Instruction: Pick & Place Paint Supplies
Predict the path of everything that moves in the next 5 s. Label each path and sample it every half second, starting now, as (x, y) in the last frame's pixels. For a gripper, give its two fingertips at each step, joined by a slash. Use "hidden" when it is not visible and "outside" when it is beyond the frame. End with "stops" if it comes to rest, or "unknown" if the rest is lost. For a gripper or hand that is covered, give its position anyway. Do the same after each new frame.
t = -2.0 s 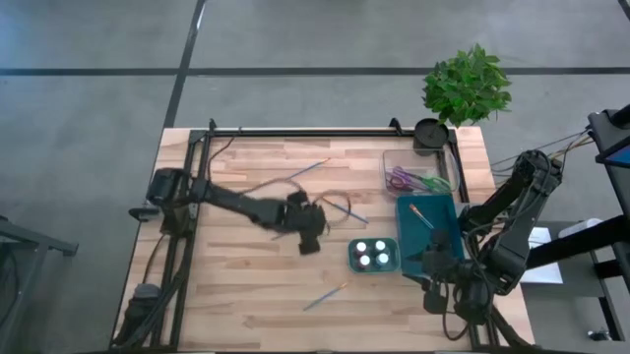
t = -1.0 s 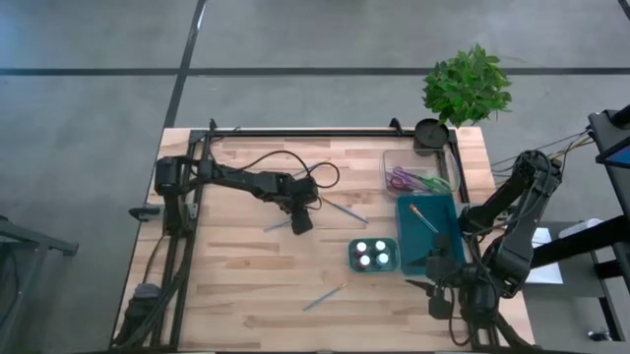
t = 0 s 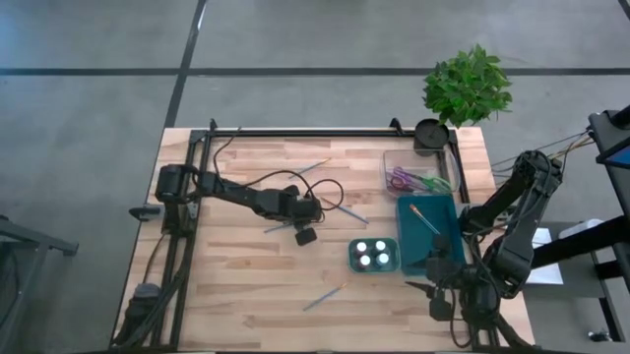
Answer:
blue paintbrush: (285, 225) (285, 236) (299, 236) (307, 237) (309, 242) (310, 246) (311, 245) (314, 244) (318, 243) (320, 242) hidden
robot's left gripper: (303, 223)/(303, 224) (306, 228)/(306, 228) (317, 230)/(317, 230) (322, 230)/(322, 230) (322, 230)/(322, 230) (313, 236)/(313, 236) (328, 239)/(328, 248) (334, 237)/(335, 245) (331, 240)/(331, 240) (337, 234)/(337, 234) (351, 252)/(351, 252)
robot's right gripper: (405, 282)/(406, 268) (405, 282)/(406, 268) (400, 281)/(401, 267) (387, 279)/(388, 264) (374, 270)/(376, 257) (367, 274)/(369, 260) (369, 280)/(370, 265) (374, 287)/(375, 272) (375, 287)/(375, 273) (376, 288)/(376, 273) (369, 278)/(372, 263)

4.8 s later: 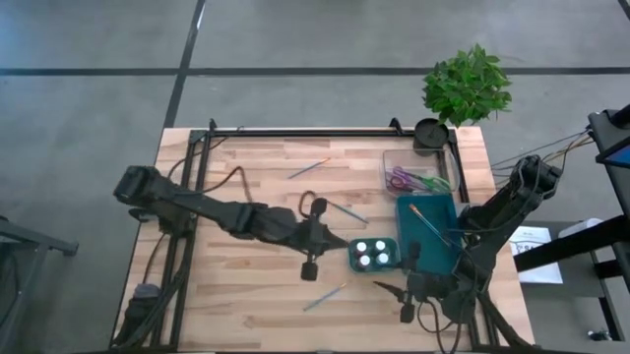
blue paintbrush: hidden hidden hidden (346, 272) (345, 272) (346, 271) (357, 267) (385, 260) (409, 252) (418, 245) (422, 240)
robot's left gripper: (350, 244)/(350, 244) (353, 262)/(353, 262) (349, 275)/(349, 275) (349, 275)/(349, 275) (349, 275)/(349, 275) (349, 275)/(349, 276) (338, 253)/(332, 272) (305, 251)/(300, 270) (300, 238)/(298, 255) stops
robot's right gripper: (373, 281)/(375, 266) (354, 270)/(356, 255) (341, 270)/(341, 254) (339, 276)/(338, 260) (338, 276)/(337, 263) (338, 272)/(338, 271) (339, 268)/(339, 268) (391, 263)/(391, 263) (406, 255)/(406, 255) (418, 237)/(418, 237) (420, 235)/(423, 231)

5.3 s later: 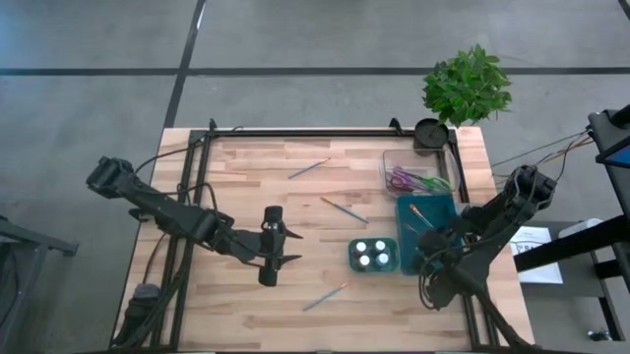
blue paintbrush: (325, 297) (325, 297) (325, 297) (325, 296) (326, 291) (323, 284) (318, 280) (317, 281) (319, 287) (320, 293) (320, 296)
robot's left gripper: (303, 238)/(302, 255) (303, 254)/(301, 271) (324, 285)/(321, 299) (323, 291)/(320, 306) (315, 277)/(313, 292) (320, 274)/(318, 288) (321, 274)/(319, 283) (319, 276)/(318, 284) (316, 284)/(314, 292) (322, 285)/(320, 293) (320, 291)/(317, 299)
robot's right gripper: (423, 233)/(429, 228) (409, 250)/(414, 243) (409, 257)/(413, 248) (409, 259)/(413, 250) (409, 260)/(412, 252) (408, 263)/(411, 255) (394, 296)/(395, 287) (390, 306)/(390, 297) (382, 317)/(382, 308) (373, 319)/(373, 310) (372, 315)/(372, 306)

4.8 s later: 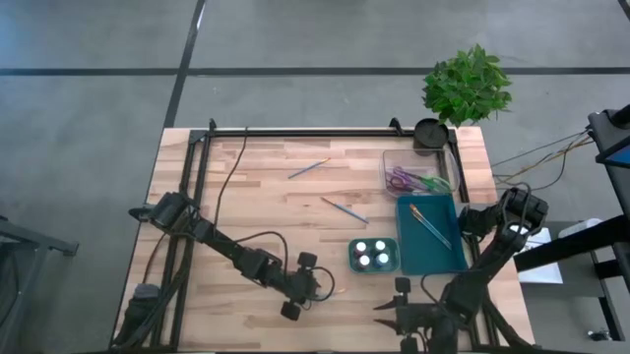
robot's left gripper: (320, 288)/(317, 296) (318, 306)/(314, 315) (313, 319)/(308, 327) (312, 320)/(306, 328) (318, 288)/(317, 297) (319, 292)/(317, 300) (318, 291)/(317, 298) (318, 293)/(318, 293) (315, 295)/(315, 295) (308, 298)/(307, 303) (302, 297)/(301, 303)
robot's right gripper: (374, 319)/(373, 310) (365, 309)/(364, 300) (349, 304)/(349, 296) (350, 311)/(350, 303) (373, 330)/(374, 320) (374, 331)/(375, 322) stops

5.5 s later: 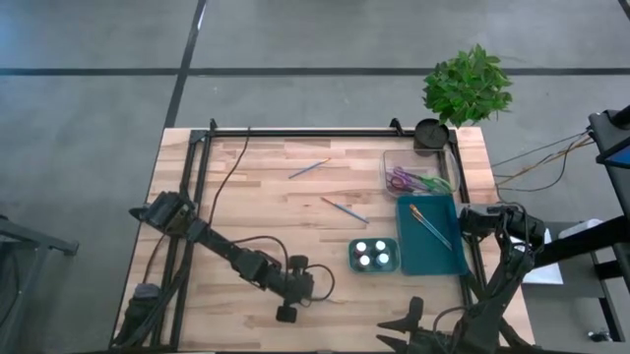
blue paintbrush: (319, 299) (316, 300) (318, 299) (320, 290) (323, 280) (326, 271) (321, 274) (316, 277) (321, 290) (330, 308) (336, 318)
robot's left gripper: (303, 296)/(303, 297) (304, 296)/(304, 296) (307, 295)/(307, 295) (314, 299)/(314, 299) (319, 272)/(317, 280) (317, 265)/(314, 273) (312, 267)/(312, 268) (309, 275)/(309, 275) (316, 284)/(316, 284) (327, 304)/(327, 304) (322, 303)/(322, 305)
robot's right gripper: (376, 335)/(377, 325) (376, 335)/(377, 325) (375, 329)/(376, 320) (369, 329)/(370, 320) (368, 331)/(369, 322) (370, 334)/(371, 324) (370, 335)/(372, 325) (370, 335)/(371, 325) (370, 334)/(371, 325) (370, 333)/(373, 318) (366, 332)/(371, 310)

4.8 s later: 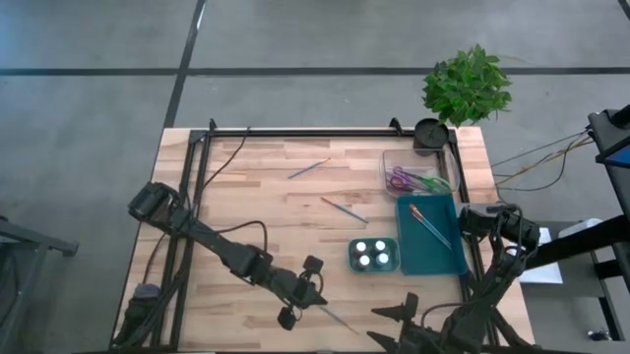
blue paintbrush: (336, 318) (336, 318) (336, 318) (337, 319) (337, 319) (337, 319) (338, 320) (338, 323) (346, 316) (370, 293) (366, 287)
robot's left gripper: (326, 303)/(326, 303) (324, 301)/(322, 305) (328, 302)/(326, 306) (329, 303)/(326, 308) (322, 307)/(320, 311) (321, 308)/(319, 313) (320, 310)/(318, 315) (315, 306)/(312, 310) (297, 278)/(296, 283) (286, 267)/(285, 272) (285, 267)/(284, 272)
robot's right gripper: (367, 331)/(371, 311) (367, 339)/(369, 316) (366, 349)/(366, 326) (356, 348)/(358, 326) (354, 341)/(357, 325) (355, 336)/(358, 323) (358, 331)/(358, 331) (362, 333)/(362, 333) (367, 330)/(367, 330) (392, 304)/(392, 304) (386, 296)/(386, 296)

